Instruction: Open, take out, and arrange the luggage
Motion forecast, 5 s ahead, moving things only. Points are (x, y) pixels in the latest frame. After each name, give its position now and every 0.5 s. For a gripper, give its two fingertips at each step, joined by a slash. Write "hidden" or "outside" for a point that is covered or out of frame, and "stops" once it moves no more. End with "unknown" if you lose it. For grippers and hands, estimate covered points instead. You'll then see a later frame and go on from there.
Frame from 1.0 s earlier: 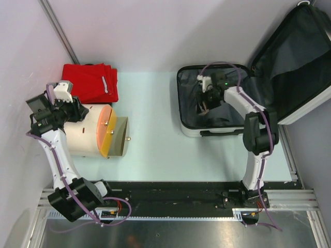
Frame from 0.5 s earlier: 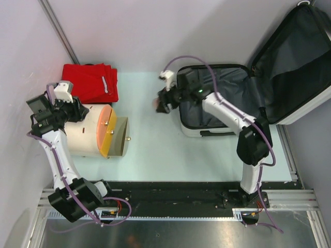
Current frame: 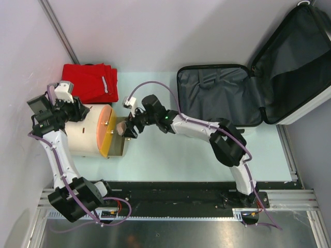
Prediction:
small round pink compact: (122, 128) (120, 130) (118, 133) (121, 140) (119, 140) (113, 141) hidden hidden hidden hidden hidden
grey-green drawer with knob: (118, 136) (118, 136) (118, 136) (118, 136) (117, 137) (109, 137) (104, 138) (100, 139) stops
cream cylindrical drawer organizer: (87, 130) (87, 130) (87, 130) (87, 130) (87, 130) (86, 131) (84, 131) (80, 133) stops
robot's left gripper: (83, 109)/(89, 110) (84, 109)/(89, 110) (84, 109)/(89, 109) (84, 108)/(89, 109) (84, 108)/(89, 109) (84, 108)/(89, 109) (83, 108)/(89, 109) (77, 108)/(91, 109) (66, 104)/(84, 103) (101, 86)/(117, 89) (131, 102)/(144, 107)
robot's right gripper: (123, 135)/(127, 126) (118, 139)/(122, 129) (120, 139)/(124, 129) (124, 137)/(129, 125) (133, 137)/(135, 134) (117, 139)/(119, 136) (110, 137)/(113, 132) (107, 129)/(112, 122) (117, 117)/(126, 107) (162, 76)/(176, 66) (201, 102)/(216, 98)

